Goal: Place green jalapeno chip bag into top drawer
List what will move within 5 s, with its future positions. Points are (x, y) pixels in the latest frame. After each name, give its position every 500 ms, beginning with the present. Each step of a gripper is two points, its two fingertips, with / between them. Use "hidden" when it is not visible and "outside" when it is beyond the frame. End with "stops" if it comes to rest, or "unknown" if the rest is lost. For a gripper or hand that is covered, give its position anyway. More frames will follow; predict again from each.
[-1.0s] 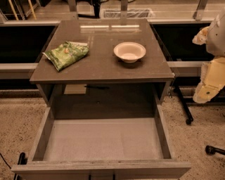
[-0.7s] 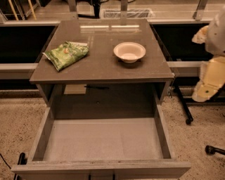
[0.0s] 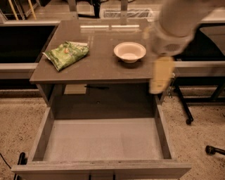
green jalapeno chip bag: (66, 55) (66, 55) (66, 55) (66, 55) (66, 55) (66, 55) (66, 55) (68, 55) (75, 56) (87, 66) (96, 88)
robot gripper: (144, 36)/(155, 92) (116, 47)/(136, 98) (98, 45)/(123, 89) (84, 36)/(114, 71) (75, 34)/(100, 59) (66, 39)/(88, 63) (63, 46)/(77, 61) (66, 52)/(72, 58) (72, 50)/(77, 57) (82, 60)/(86, 67) (89, 83)/(94, 89)

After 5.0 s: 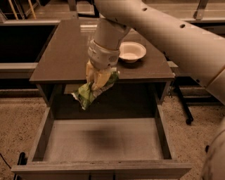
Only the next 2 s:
green jalapeno chip bag: (96, 88) (99, 103) (104, 121) (107, 127) (117, 141)
robot gripper: (89, 83)/(94, 89) (93, 97)/(97, 104) (101, 115)/(105, 123) (99, 116)/(109, 130) (97, 114)/(122, 145)

